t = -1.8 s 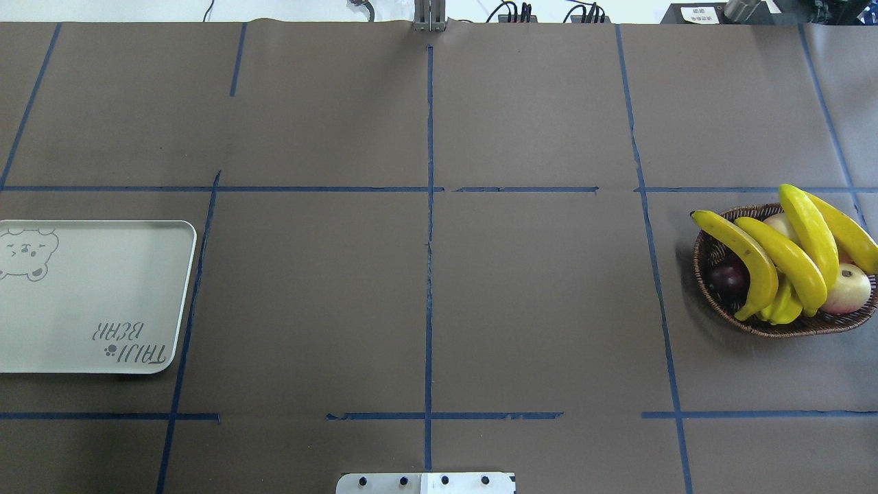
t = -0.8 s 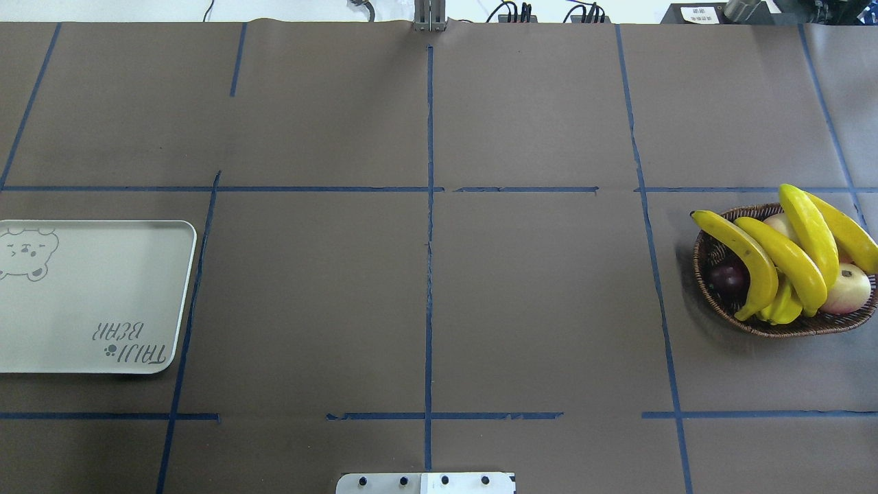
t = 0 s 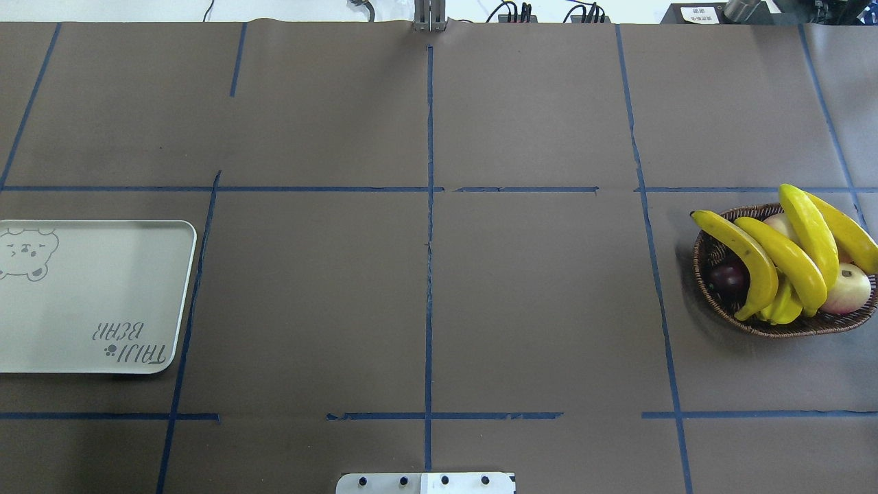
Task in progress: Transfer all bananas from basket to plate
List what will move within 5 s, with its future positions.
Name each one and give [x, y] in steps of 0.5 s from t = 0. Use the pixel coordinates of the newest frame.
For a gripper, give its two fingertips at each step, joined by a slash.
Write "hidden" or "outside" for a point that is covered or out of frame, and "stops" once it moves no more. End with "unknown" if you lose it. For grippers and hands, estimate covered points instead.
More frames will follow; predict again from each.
robot's right gripper: outside outside outside outside [849, 180]/outside [826, 192]/[869, 199] [807, 219]/[843, 222] [805, 235]/[843, 237] [800, 246]/[838, 248] stops

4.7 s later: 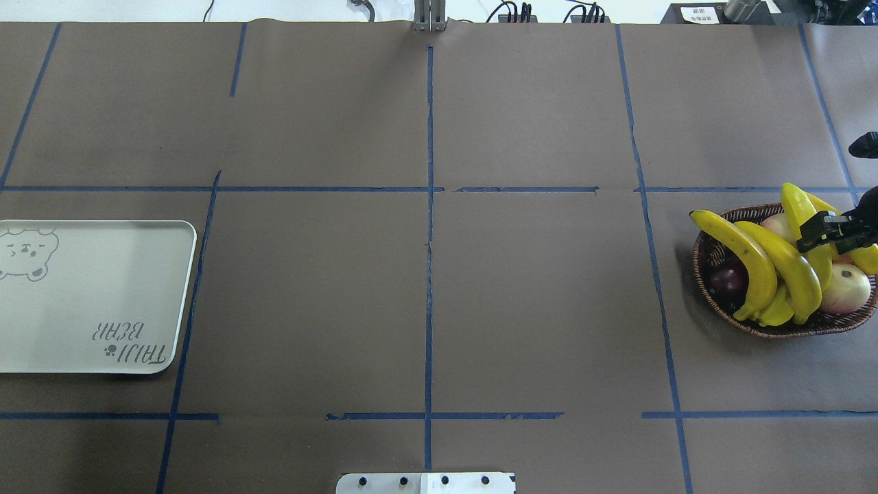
bright yellow banana: [809, 235] [809, 235] [810, 234] [812, 233] [819, 232] [827, 231] [844, 224] [859, 206] [854, 188] [749, 190] [644, 191]
robot's right gripper: [799, 250]/[836, 252] [800, 251]/[835, 252] [796, 249]/[831, 251] [799, 250]/[825, 251] [803, 249]/[825, 249] [815, 245]/[838, 246] [835, 238]/[858, 240] [854, 218]/outside [860, 195]/outside [805, 155]/[827, 156] [652, 184]/[673, 185]

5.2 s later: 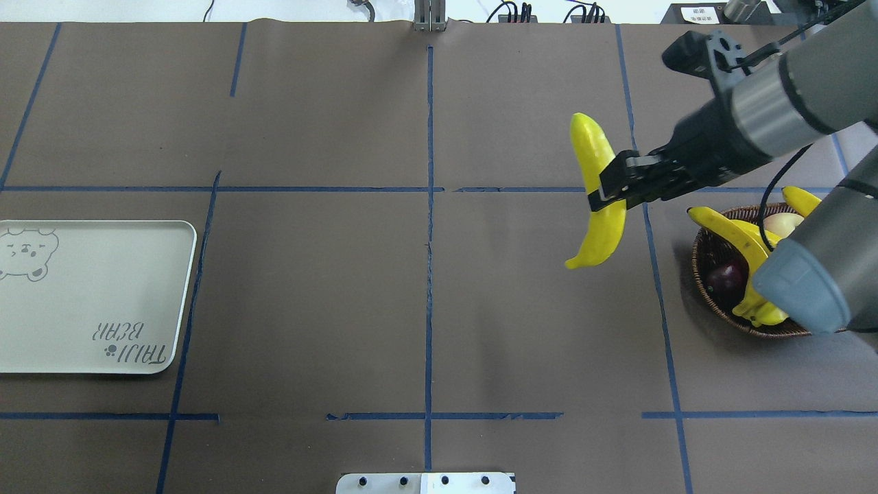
bright yellow banana: [599, 192] [499, 232] [437, 237] [426, 237] [422, 238] [420, 239] [420, 240] [424, 242] [431, 246] [423, 247] [374, 242]
robot's left gripper: outside [14, 122]/[50, 96] [147, 135]/[186, 109] [251, 137]/[286, 99] [348, 172]/[375, 123] [391, 211]/[419, 163] [409, 226]/[438, 179] [425, 222]/[444, 191] [428, 218]/[440, 198] [424, 216]/[436, 197] [376, 210]/[390, 194]
robot's right gripper: [591, 207]/[613, 207] [483, 250]/[508, 251] [427, 254]/[453, 256] [415, 254]/[442, 255] [410, 256]/[437, 257] [408, 257]/[435, 258] [408, 257]/[435, 259] [409, 259]/[436, 260] [401, 259]/[448, 261] [397, 254]/[462, 259] [432, 239]/[496, 246]

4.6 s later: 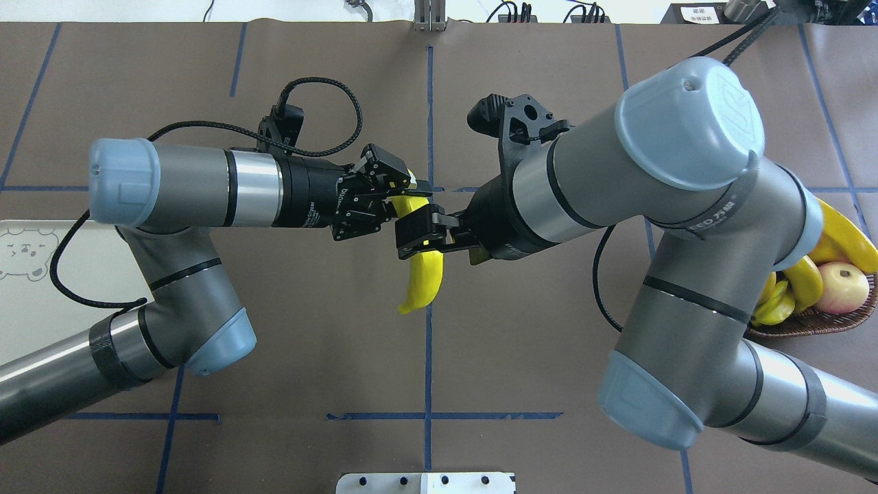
bright yellow banana: [420, 247] [345, 242] [216, 248] [104, 276] [26, 292] [13, 285] stops
robot's left gripper: [417, 211]/[429, 193] [350, 209]/[364, 195] [219, 215]/[234, 202] [81, 252]/[99, 244] [22, 274]/[43, 267] [12, 264]/[34, 259] [11, 257]/[33, 253] outside/[32, 246] outside/[26, 234] outside/[22, 199] [30, 203]/[73, 186]
robot's right gripper: [404, 251]/[469, 257] [441, 233]/[503, 241] [476, 215]/[536, 226] [492, 206]/[551, 217] [494, 199]/[553, 211] [495, 198]/[554, 210] [495, 196]/[554, 208] [495, 195]/[554, 208] [507, 186]/[565, 200] [585, 177]/[641, 196] [664, 219]/[719, 238]

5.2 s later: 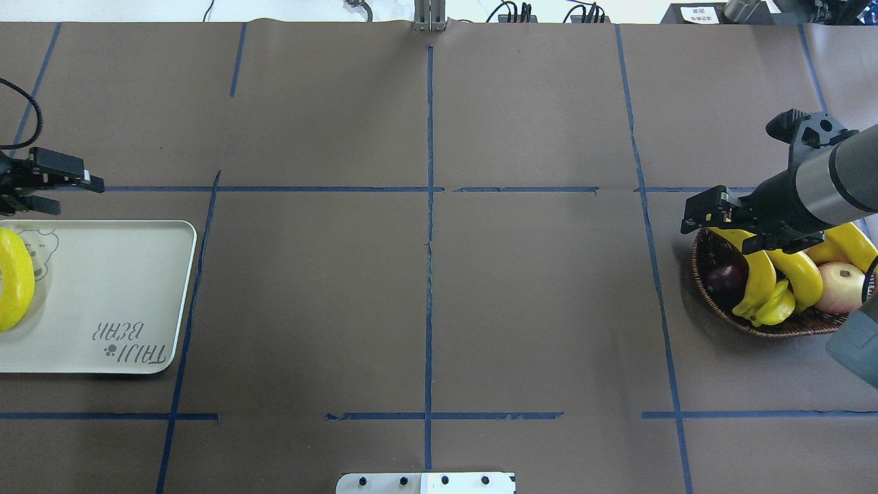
darker yellow curved banana: [742, 257] [742, 257] [742, 257] [742, 257] [742, 257] [742, 256] [745, 249] [659, 231] [555, 215] [503, 236] [460, 248]
robot's left gripper: [58, 207]/[100, 187] [119, 220]/[160, 199] [133, 220]/[174, 200] [134, 220]/[175, 199] [138, 217]/[179, 197] [141, 216]/[182, 195] [146, 219]/[187, 199] [184, 207]/[224, 181] [248, 195]/[285, 157] [318, 204]/[352, 158] [357, 212]/[390, 161]
robot's right gripper: [684, 230]/[740, 248] [718, 246]/[776, 254] [723, 257]/[780, 258] [724, 270]/[778, 269] [733, 280]/[779, 278] [743, 281]/[770, 280] [752, 274]/[780, 273] [664, 246]/[691, 246] [555, 243]/[584, 247] [498, 269]/[527, 274] [458, 279]/[488, 284]

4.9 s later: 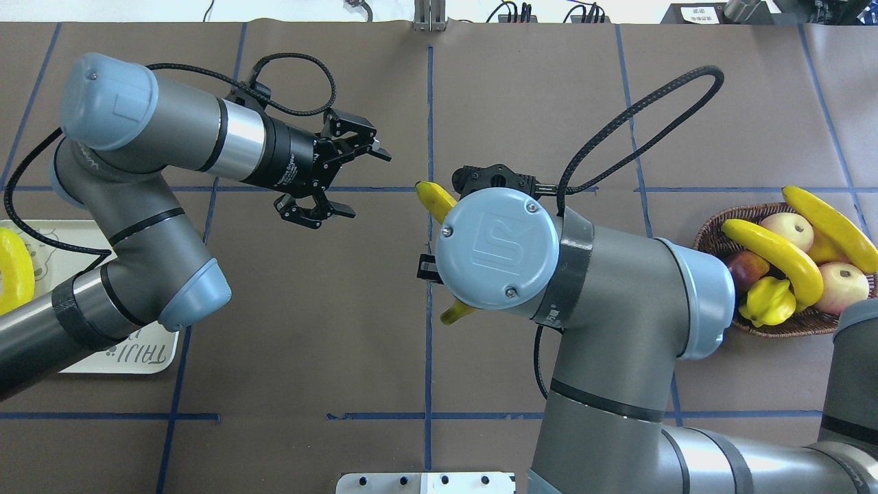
darker yellow curved banana: [462, 248] [453, 247] [451, 247] [450, 247] [451, 246] [452, 244] [451, 244] [434, 235] [373, 227] [224, 236] [121, 269]
robot's left gripper: [354, 211]/[387, 160] [391, 228]/[423, 174] [417, 236]/[449, 183] [426, 245]/[458, 192] [439, 232]/[455, 204] [441, 224]/[452, 204] [438, 224]/[449, 205] [425, 213]/[435, 194] [365, 204]/[375, 187] [220, 215]/[233, 202] [106, 262]/[122, 252]
robot's right gripper: [462, 279]/[492, 284] [451, 278]/[481, 283] [448, 277]/[478, 282] [447, 277]/[477, 282] [447, 278]/[477, 283] [437, 276]/[487, 284] [429, 275]/[499, 287] [461, 285]/[536, 298] [501, 278]/[579, 292] [529, 276]/[605, 287] [536, 282]/[610, 291]

